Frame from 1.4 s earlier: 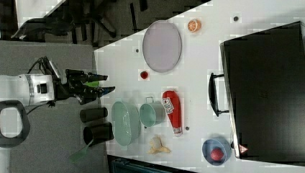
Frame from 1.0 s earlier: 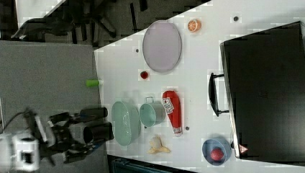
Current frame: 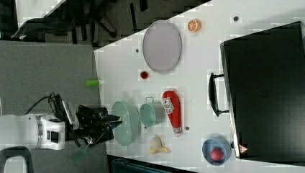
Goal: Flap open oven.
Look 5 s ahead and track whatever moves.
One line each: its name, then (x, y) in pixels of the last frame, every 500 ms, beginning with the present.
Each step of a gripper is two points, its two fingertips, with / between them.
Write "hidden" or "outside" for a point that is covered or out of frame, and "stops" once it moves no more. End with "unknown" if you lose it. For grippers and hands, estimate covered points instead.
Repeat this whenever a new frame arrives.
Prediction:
black robot gripper: (120, 118)/(122, 122) (142, 110)/(145, 113) (181, 104)/(179, 106) (206, 101)/(202, 102) (214, 99)/(210, 100) (223, 98)/(219, 99) (218, 96)/(215, 97) (209, 94)/(207, 95) (205, 94)/(204, 95) (205, 96)/(206, 97) (199, 96)/(201, 96)

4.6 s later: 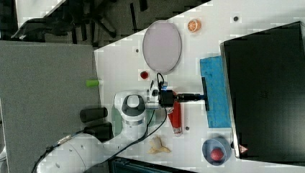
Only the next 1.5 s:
black robot gripper: (204, 97)/(206, 97) (196, 95)/(198, 96) (173, 96)/(175, 98) (127, 101)/(130, 105)

